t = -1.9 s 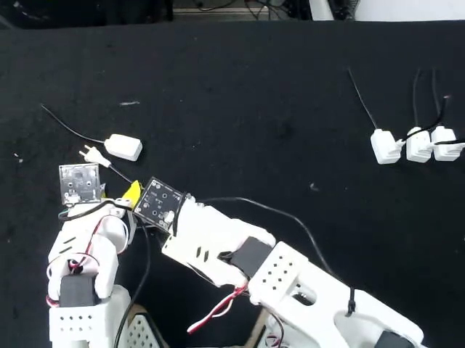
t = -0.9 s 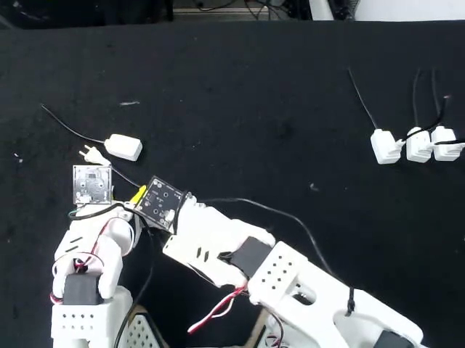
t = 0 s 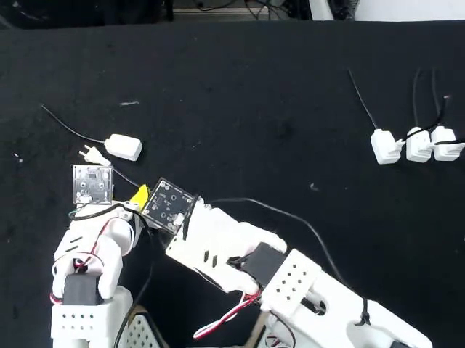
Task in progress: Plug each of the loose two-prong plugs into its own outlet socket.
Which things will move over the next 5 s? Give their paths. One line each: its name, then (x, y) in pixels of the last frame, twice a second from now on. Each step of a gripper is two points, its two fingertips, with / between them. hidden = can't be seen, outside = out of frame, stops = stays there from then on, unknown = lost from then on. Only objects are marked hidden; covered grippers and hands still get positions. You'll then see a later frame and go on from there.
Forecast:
left gripper: (112, 186)/(145, 184) (106, 186)/(140, 184) (112, 186)/(146, 185) (116, 186)/(147, 186) (117, 186)/(149, 187) (119, 187)/(150, 189) (91, 186)/(124, 179) (92, 189)/(126, 181) (82, 193)/(115, 182) (73, 197)/(105, 184) (79, 205)/(106, 196)
right gripper: (172, 235)/(183, 215) (174, 232)/(185, 212) (169, 233)/(179, 213) (167, 233)/(178, 212) (167, 233)/(178, 212) (168, 233)/(179, 212) (177, 222)/(190, 203) (199, 187)/(214, 174) (211, 193)/(226, 182) (223, 199)/(239, 190) (222, 205)/(238, 197)

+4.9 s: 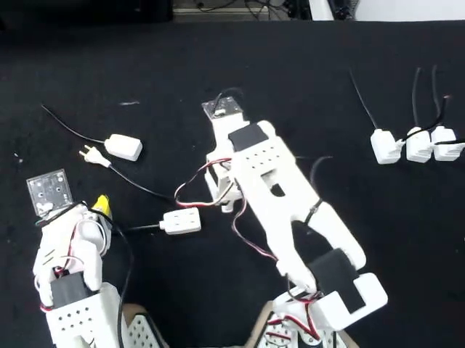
white outlet socket with black cord: (181, 221) (181, 221) (181, 221) (181, 221) (181, 221) (204, 229) (207, 231) (206, 229) (204, 221) (203, 213) (204, 216)
left gripper: (77, 206)/(104, 195) (89, 204)/(115, 198) (102, 209)/(129, 207) (123, 212)/(145, 209) (144, 215)/(161, 211) (173, 225)/(184, 219) (135, 210)/(151, 206) (115, 216)/(129, 214) (116, 221)/(129, 218) stops
right gripper: (226, 202)/(242, 194) (206, 220)/(220, 210) (226, 201)/(242, 190) (242, 208)/(258, 198) (258, 215)/(273, 205) (258, 215)/(273, 205) (229, 238)/(242, 223) (218, 242)/(229, 225) (216, 233)/(227, 216) (216, 217)/(229, 202) (209, 211)/(224, 199)

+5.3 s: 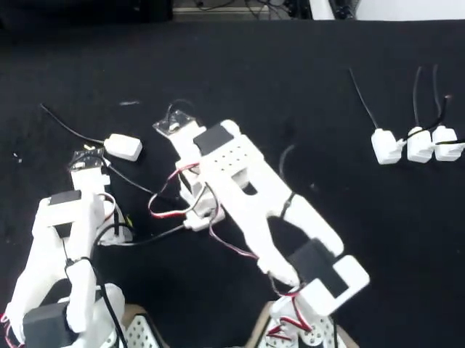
right gripper: (203, 215)/(219, 203) (203, 214)/(219, 202) (203, 213)/(219, 202) (203, 212)/(220, 201) (204, 208)/(221, 198) (205, 205)/(221, 196) (204, 202)/(220, 193) (206, 201)/(222, 192) (210, 203)/(226, 194) (212, 205)/(228, 196) (210, 202)/(226, 193)

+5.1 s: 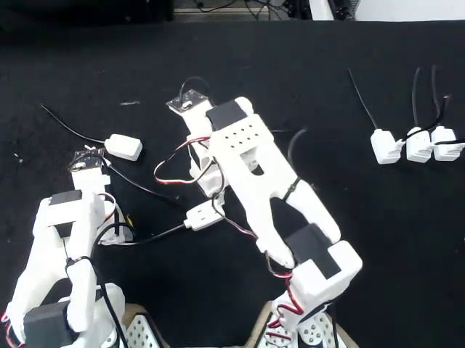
right gripper: (209, 201)/(225, 192) (210, 205)/(226, 197) (207, 209)/(222, 200) (203, 208)/(219, 198) (202, 206)/(218, 197) (201, 206)/(217, 197) (201, 207)/(217, 198) (202, 210)/(218, 200) (203, 212)/(219, 202) (204, 208)/(220, 198) (203, 212)/(214, 197)

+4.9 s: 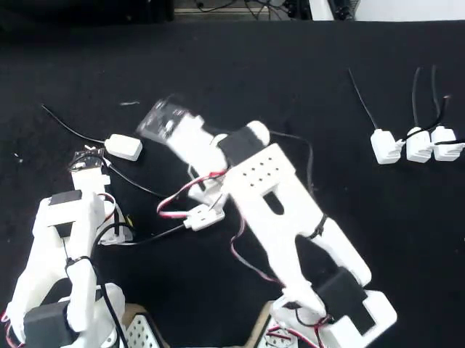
white outlet socket with black cord: (204, 216) (203, 222) (203, 221) (203, 221) (203, 224) (203, 226) (206, 217) (214, 221) (263, 184) (299, 159) (315, 150)
left gripper: (116, 221)/(129, 218) (111, 221)/(124, 217) (90, 223)/(101, 218) (73, 225)/(82, 218) stops
right gripper: (203, 208)/(217, 195) (201, 229)/(203, 204) (200, 231)/(203, 205) (201, 233)/(202, 207) (204, 239)/(204, 211) (204, 239)/(204, 213) (206, 229)/(206, 206) (214, 233)/(214, 210) (259, 195)/(269, 176) (292, 168)/(309, 153) (307, 158)/(327, 146)

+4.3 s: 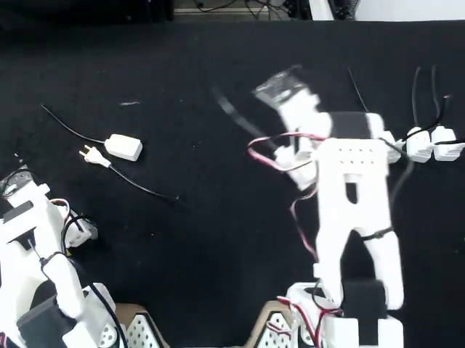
white outlet socket with black cord: (292, 162) (308, 154) (325, 145) (340, 137) (349, 133) (352, 136) (353, 136) (359, 136) hidden hidden hidden
right gripper: (286, 172)/(302, 156) (301, 162)/(320, 149) (317, 152)/(337, 142) (331, 143)/(353, 136) (339, 138)/(361, 133) (342, 141)/(364, 135) (343, 141)/(366, 135) (348, 134)/(373, 132) (352, 120)/(378, 120) (346, 104)/(372, 103) (333, 85)/(359, 84)

